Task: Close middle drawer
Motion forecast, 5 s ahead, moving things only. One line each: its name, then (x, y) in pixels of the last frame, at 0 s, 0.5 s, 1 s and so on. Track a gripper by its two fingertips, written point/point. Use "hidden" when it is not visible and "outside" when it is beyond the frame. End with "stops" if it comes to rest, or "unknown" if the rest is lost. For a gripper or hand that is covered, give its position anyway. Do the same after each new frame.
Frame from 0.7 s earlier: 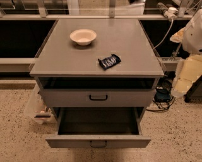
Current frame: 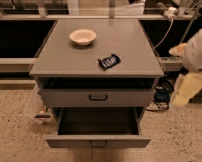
gray drawer with black handle: (98, 127) (98, 127) (98, 127) (98, 127) (98, 127) (98, 127) (98, 126) (99, 124) (99, 123) (99, 118) (99, 115)
robot gripper: (169, 52)/(174, 109) (162, 87)/(158, 135) (154, 123)/(143, 161) (144, 142)/(136, 161) (137, 146)/(133, 161) (137, 149)/(134, 156) (137, 145)/(134, 150) (136, 140)/(134, 143) (135, 134)/(134, 136) (135, 125)/(134, 127) (135, 120)/(134, 122)

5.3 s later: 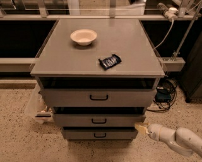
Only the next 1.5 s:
robot gripper: (136, 123)/(135, 126) (140, 133)/(138, 135) (142, 135)/(139, 138) (143, 134)/(138, 140)

